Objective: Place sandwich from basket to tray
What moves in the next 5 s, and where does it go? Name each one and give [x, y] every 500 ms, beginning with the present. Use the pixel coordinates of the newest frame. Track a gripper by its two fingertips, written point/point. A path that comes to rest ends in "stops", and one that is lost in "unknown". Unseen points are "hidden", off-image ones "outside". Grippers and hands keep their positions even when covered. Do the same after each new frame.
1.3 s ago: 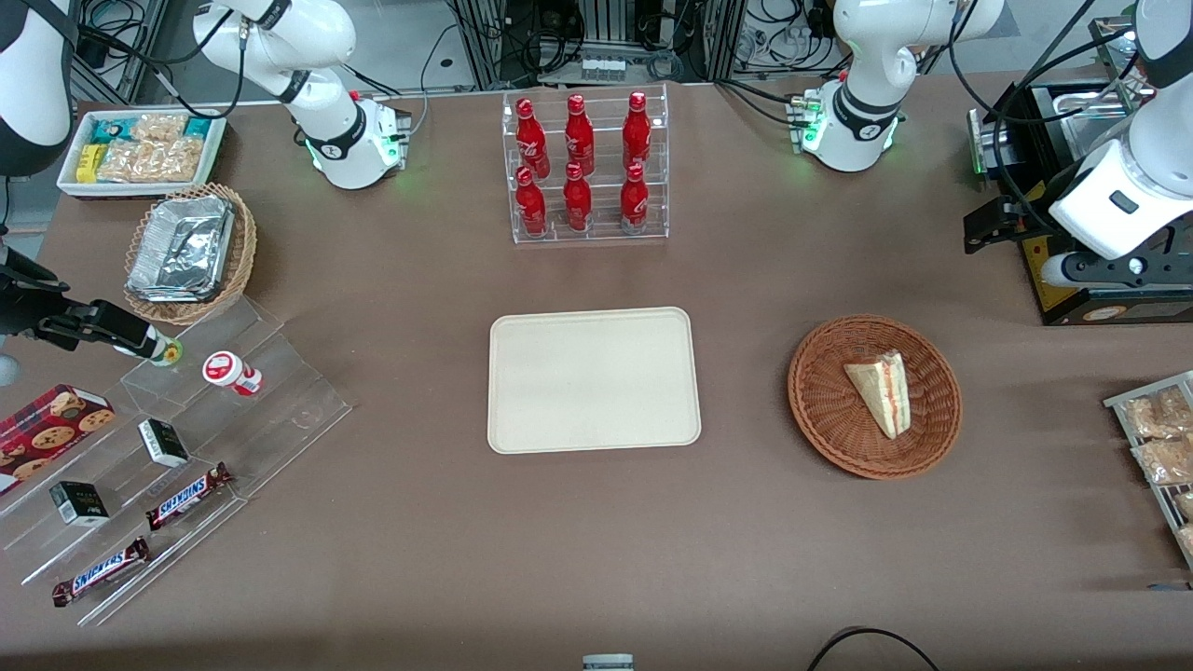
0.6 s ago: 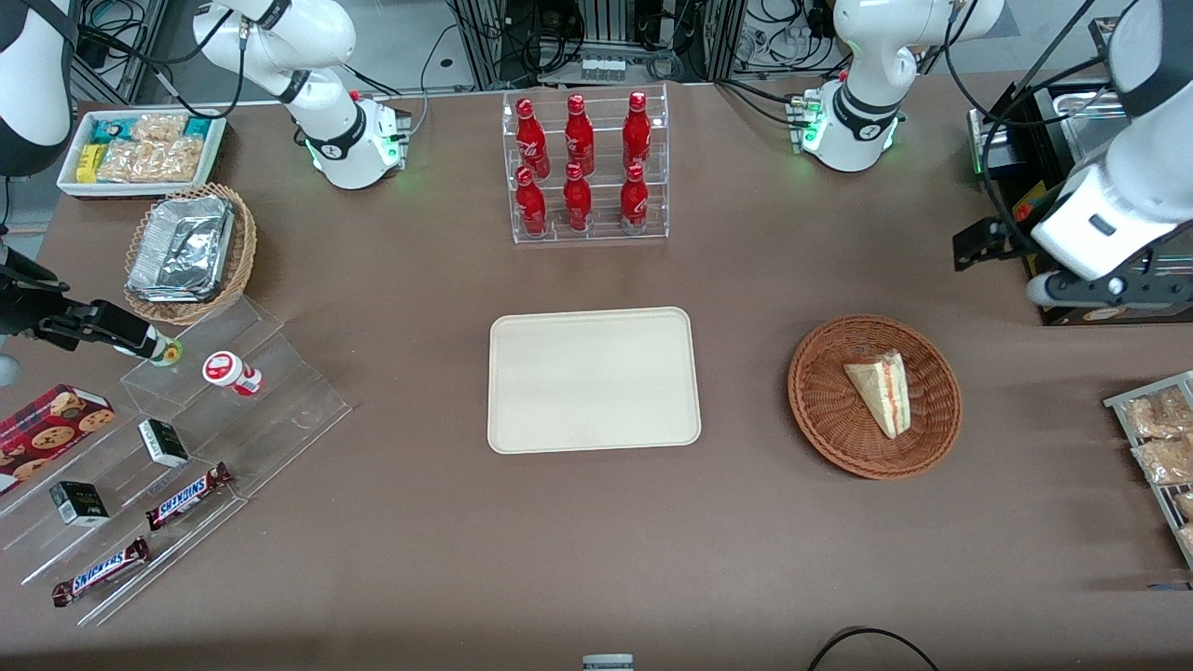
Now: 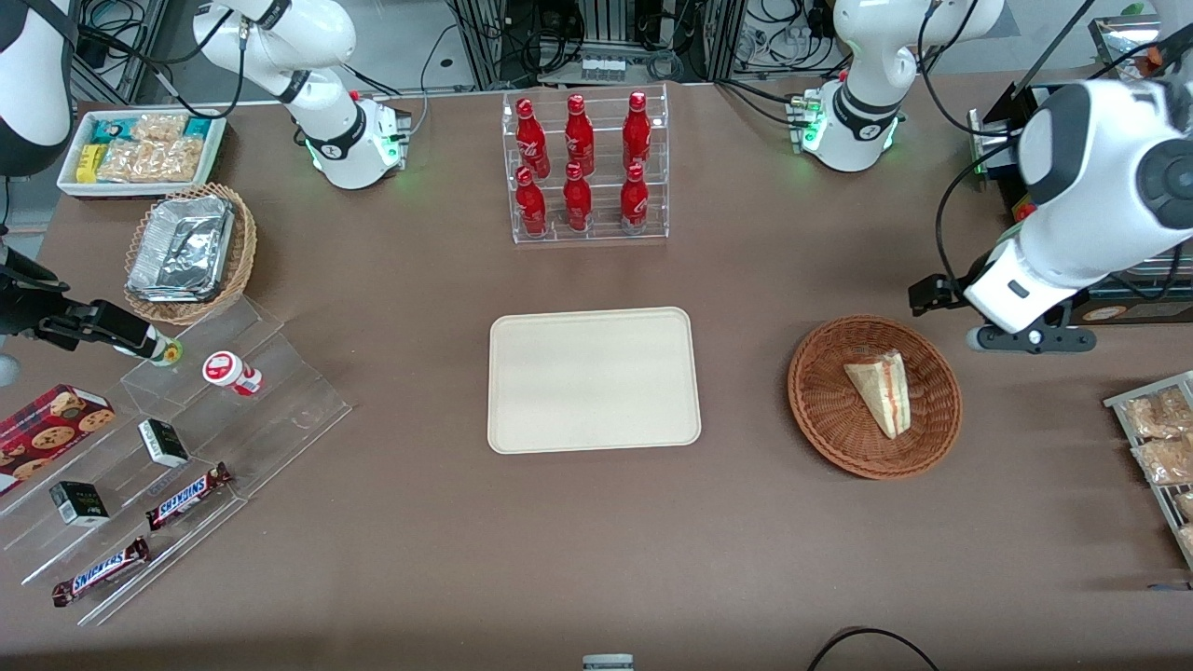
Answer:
triangular sandwich: [882, 391] [882, 391] [882, 391] [882, 391] [882, 391] [882, 391] [882, 391] [872, 390] [829, 387] [739, 387] [661, 387]
gripper: [917, 311]/[981, 312] [892, 336]/[949, 337] [882, 356]/[936, 350] [877, 375]/[922, 352] [870, 380]/[913, 357] [863, 383]/[905, 361] [873, 378]/[890, 370] [880, 372]/[890, 367] [829, 363]/[837, 361] [742, 363]/[750, 362] [650, 368]/[658, 367]

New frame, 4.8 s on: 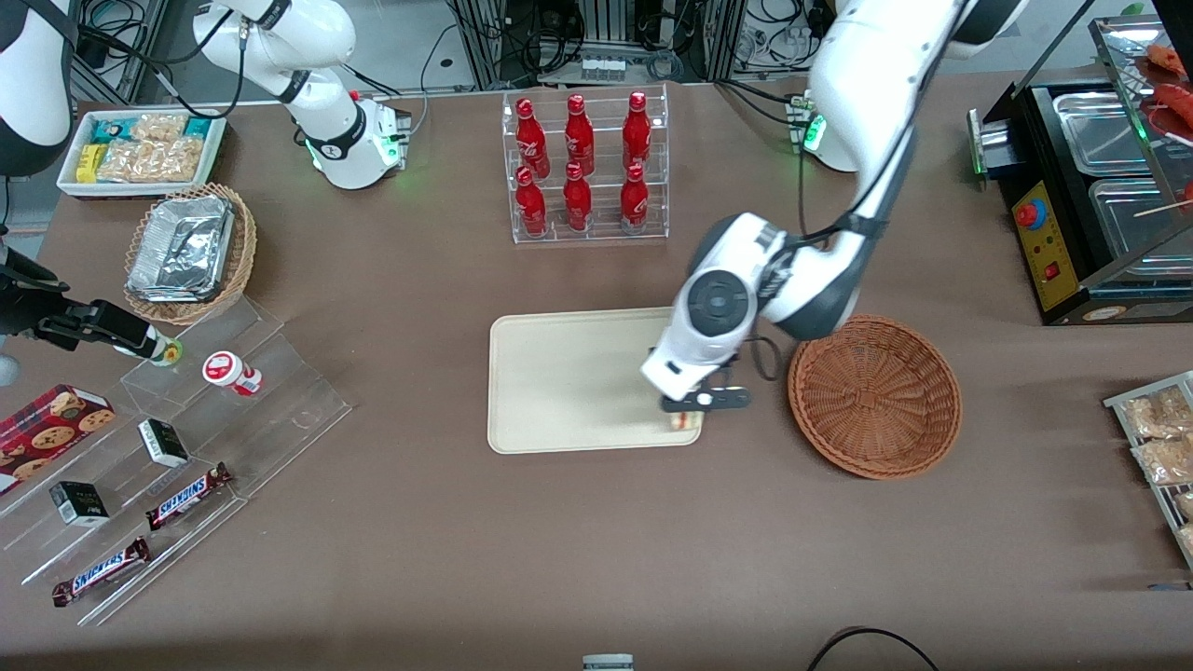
triangular sandwich: [680, 388] [634, 385] [587, 382] stops
gripper: [686, 366]/[694, 365] [607, 366]/[615, 365] [582, 362]/[590, 361] [585, 360]/[593, 358] [582, 361]/[599, 357] [563, 365]/[611, 355] [569, 355]/[623, 348] [611, 361]/[670, 355] [712, 372]/[775, 371] [814, 350]/[880, 355] [893, 308]/[962, 315]

